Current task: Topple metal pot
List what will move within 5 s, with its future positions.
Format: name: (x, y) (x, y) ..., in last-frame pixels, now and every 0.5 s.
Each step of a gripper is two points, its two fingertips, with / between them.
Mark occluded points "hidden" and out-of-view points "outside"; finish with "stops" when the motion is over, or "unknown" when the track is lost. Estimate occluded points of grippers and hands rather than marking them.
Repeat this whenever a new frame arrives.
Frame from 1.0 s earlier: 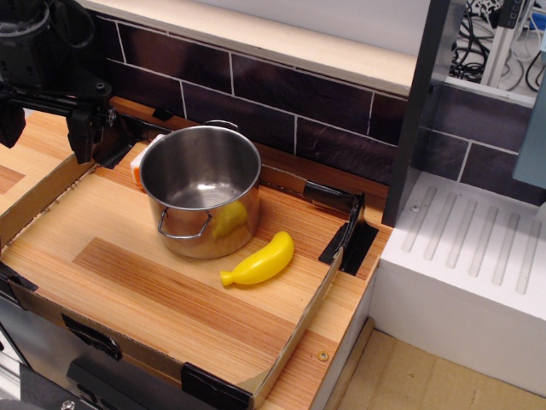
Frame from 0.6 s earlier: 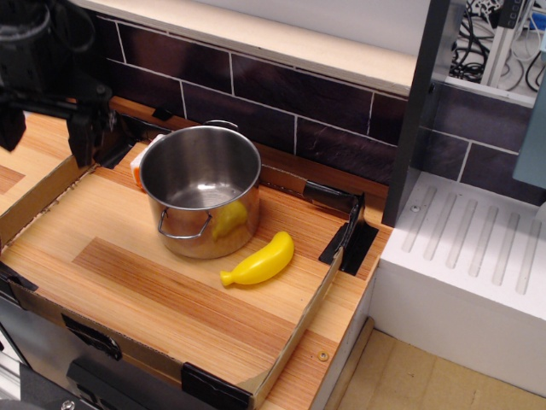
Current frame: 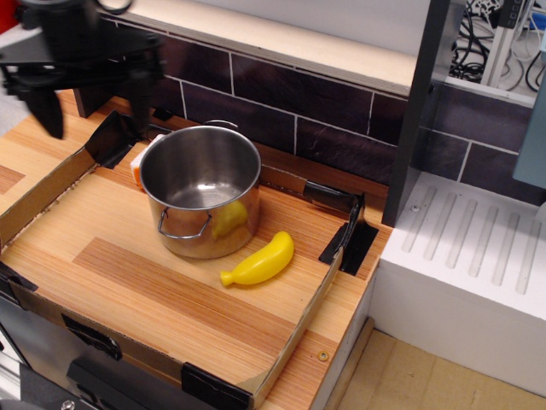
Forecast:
metal pot: (202, 190) (202, 190) (202, 190) (202, 190) (202, 190) (194, 192) (185, 204) (144, 203) (118, 203) (139, 211) (142, 208)
black robot gripper: (60, 138)/(141, 126) (150, 137)/(231, 119) (211, 155)/(284, 143) (220, 169)/(284, 159) (237, 172)/(275, 167) (246, 178)/(259, 175) (232, 181)/(248, 181) (182, 167)/(196, 166) (145, 158)/(159, 154) (170, 165)/(184, 160) (177, 168)/(193, 164)

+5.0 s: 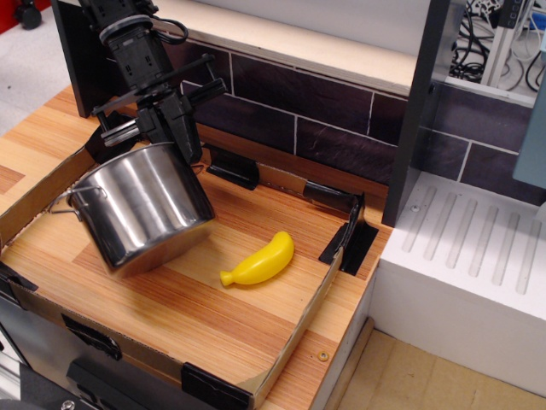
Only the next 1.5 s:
metal pot: (142, 208) (120, 224) (90, 232) (99, 230)
black robot gripper: (177, 168)/(193, 164) (146, 184)/(191, 177) (128, 169)/(199, 152) (116, 129)/(189, 102)

